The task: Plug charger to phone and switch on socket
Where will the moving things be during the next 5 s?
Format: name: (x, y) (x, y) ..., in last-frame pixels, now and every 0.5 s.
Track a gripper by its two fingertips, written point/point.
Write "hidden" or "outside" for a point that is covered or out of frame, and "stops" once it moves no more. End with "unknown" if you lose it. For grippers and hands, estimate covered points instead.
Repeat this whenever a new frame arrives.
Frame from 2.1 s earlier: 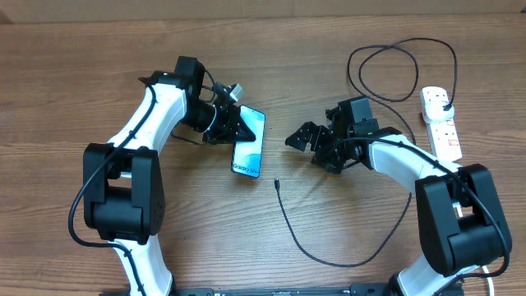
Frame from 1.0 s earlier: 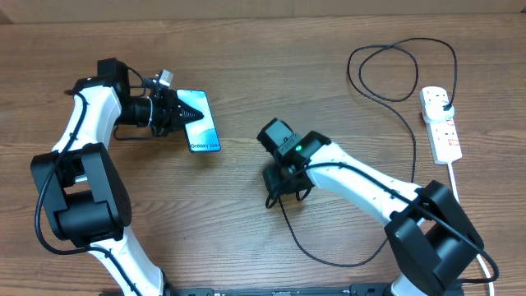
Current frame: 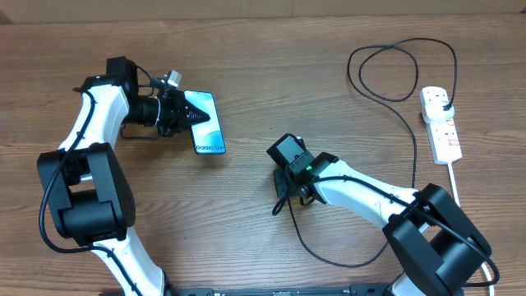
Galaxy smartphone: (205, 123) (206, 119) (208, 116) (208, 112) (206, 109) (213, 109) (226, 109) (225, 108) (228, 108) (228, 107) (226, 104)
black charger cable: (398, 114) (394, 113) (391, 112) (385, 111) (378, 111) stops
robot's left gripper: (208, 118)/(208, 118) (209, 115)/(209, 115) (212, 103)/(212, 102) (211, 105)/(211, 104) (209, 100)/(209, 100) (225, 102)/(225, 102) (229, 101)/(229, 101) (230, 101)/(230, 101) (233, 101)/(233, 101) (230, 99)/(230, 99) (229, 95)/(229, 95)
robot's right gripper: (284, 184)/(293, 183) (286, 188)/(289, 187) (287, 189)/(287, 189) (228, 178)/(228, 178) (220, 178)/(220, 178) (236, 162)/(236, 162) (233, 172)/(233, 172) (229, 174)/(229, 174) (235, 166)/(235, 166) (236, 160)/(236, 160) (237, 157)/(237, 157)

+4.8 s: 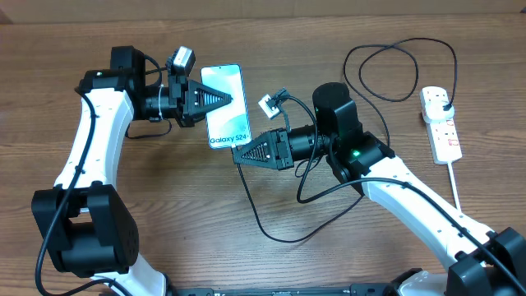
Galaxy smartphone: (226, 106) (226, 100) (226, 101) (231, 102) (230, 101) (228, 99) (224, 96) (223, 95) (225, 93) (231, 97) (236, 99)
robot's left gripper: (229, 98)/(229, 98) (229, 93)/(229, 93) (229, 93)/(229, 93) (234, 95)/(234, 94) (234, 94)/(234, 94) (232, 92)/(232, 92) (229, 90)/(229, 90) (227, 88)/(227, 88) (231, 88)/(231, 88) (239, 91)/(239, 91) (241, 95)/(241, 95)
robot's right gripper: (237, 158)/(237, 158) (237, 157)/(237, 157) (237, 157)/(237, 157) (239, 155)/(239, 155) (240, 153)/(240, 153) (239, 150)/(239, 150) (235, 144)/(235, 144) (232, 141)/(232, 141) (234, 142)/(234, 142) (241, 146)/(241, 146) (242, 152)/(242, 152)

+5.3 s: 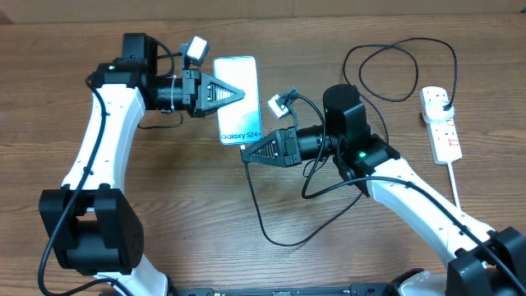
Galaxy smartphone: (238, 100) (238, 112) (233, 113) (231, 115) (230, 116) (230, 116) (230, 116) (232, 113) (237, 103) (240, 97) (245, 97)
black charger cable: (378, 111) (400, 110) (404, 110) (405, 109) (405, 109) (405, 109) (405, 109) (405, 109) (401, 108) (393, 108) (388, 109)
robot's left gripper: (244, 95)/(244, 95) (242, 106)/(242, 106) (235, 109)/(235, 109) (233, 112)/(233, 112) (233, 112)/(233, 112) (233, 112)/(233, 112) (233, 112)/(233, 112) (233, 112)/(233, 111) (244, 98)/(244, 98) (244, 90)/(244, 89) (250, 91)/(249, 91)
robot's right gripper: (245, 154)/(245, 154) (305, 176)/(305, 176) (329, 184)/(330, 184) (325, 185)/(338, 186) (322, 187)/(343, 189) (326, 193)/(333, 194) (326, 192)/(326, 192) (326, 192)/(326, 192) (300, 187)/(300, 187) (273, 178)/(273, 178) (265, 170)/(265, 170)

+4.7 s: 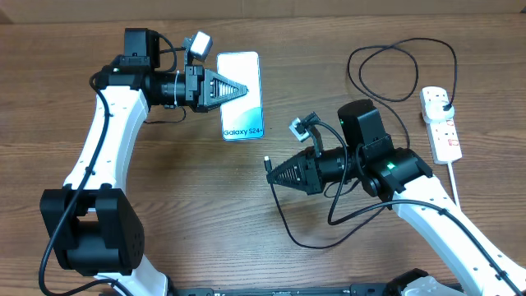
Galaxy smartphone: (241, 96) (247, 98) (261, 98) (260, 97) (262, 98) stops
robot's left gripper: (245, 89)/(245, 89) (251, 91)/(251, 91) (264, 91)/(264, 91) (264, 91)/(264, 91) (266, 92)/(266, 92) stops
robot's right gripper: (270, 177)/(270, 177) (265, 170)/(265, 170) (263, 166)/(263, 166) stops

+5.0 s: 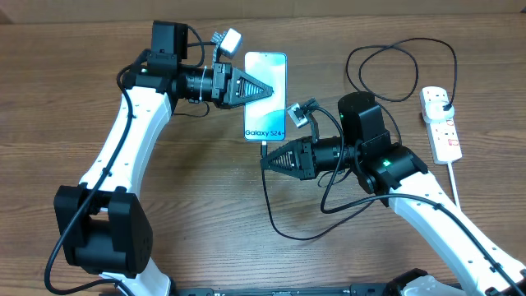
robot's right gripper: (264, 162)/(264, 162) (264, 162)/(264, 162) (262, 156)/(262, 156) (264, 162)/(264, 162) (264, 163)/(264, 163) (263, 163)/(263, 163) (263, 163)/(263, 163) (263, 163)/(263, 163) (261, 162)/(261, 162) (273, 151)/(273, 151) (273, 149)/(278, 149)

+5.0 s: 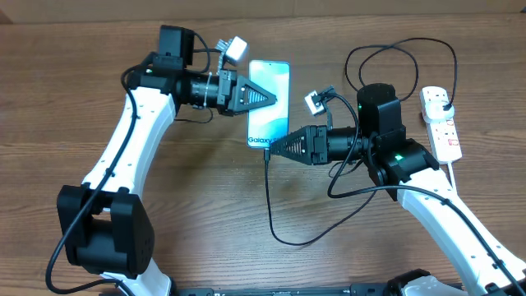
Galaxy smartphone: (268, 104) (278, 117) (284, 122) stops
robot's left gripper: (274, 99)/(274, 99) (280, 111)/(280, 111) (290, 117)/(290, 117) stops

